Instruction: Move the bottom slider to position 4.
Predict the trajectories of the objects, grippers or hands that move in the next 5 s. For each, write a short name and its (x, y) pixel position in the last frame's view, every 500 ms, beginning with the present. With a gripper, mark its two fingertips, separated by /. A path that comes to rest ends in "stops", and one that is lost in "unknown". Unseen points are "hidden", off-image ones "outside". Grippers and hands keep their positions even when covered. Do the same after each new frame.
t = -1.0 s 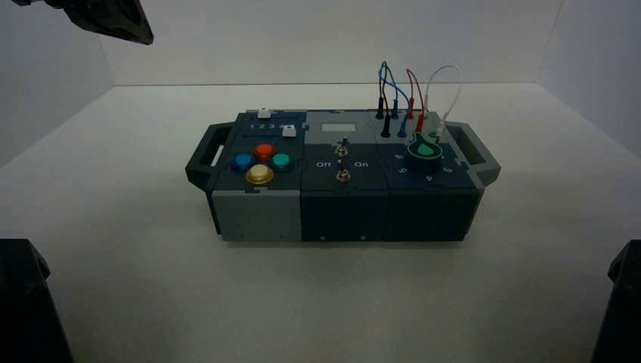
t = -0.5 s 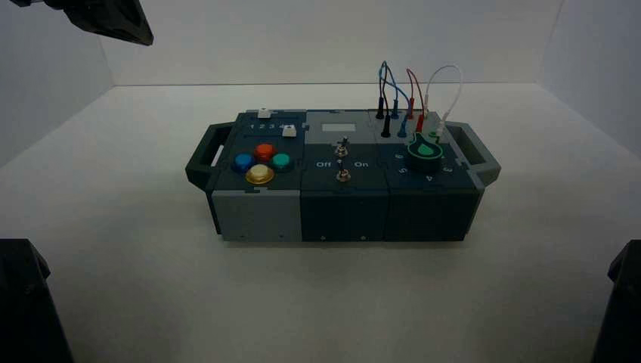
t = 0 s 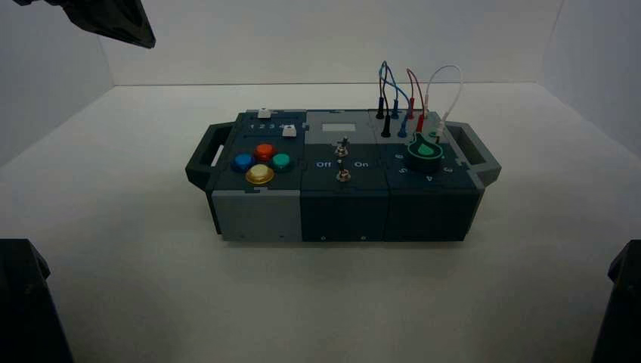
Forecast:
robot's left gripper: (138, 34)/(138, 34) (166, 27)/(166, 27) (192, 36)/(193, 36) (231, 53)/(231, 53) (238, 64)/(238, 64) (260, 71)/(260, 71) (279, 77)/(280, 77) (284, 79)/(284, 79) stops
robot's right gripper: outside outside (459, 8)/(459, 8) (438, 21)/(438, 21) (402, 35)/(402, 35) (401, 28)/(401, 28) (406, 50)/(406, 50) (412, 66)/(412, 66) (415, 65)/(415, 65) (409, 54)/(409, 54) (404, 65)/(404, 65)

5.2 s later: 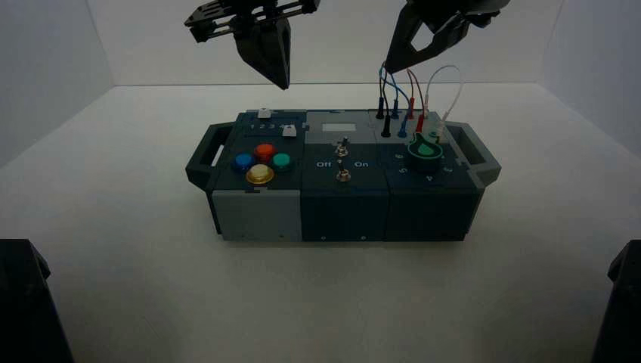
robot's left gripper: (290, 78)/(290, 78) (290, 79)/(291, 79) (305, 98)/(305, 98) (307, 113)/(307, 113) (304, 125)/(304, 125) (306, 121)/(306, 121) (303, 121)/(303, 121) (302, 122)/(302, 122) (300, 122)/(300, 122) (299, 124)/(299, 124) (301, 101)/(301, 101)

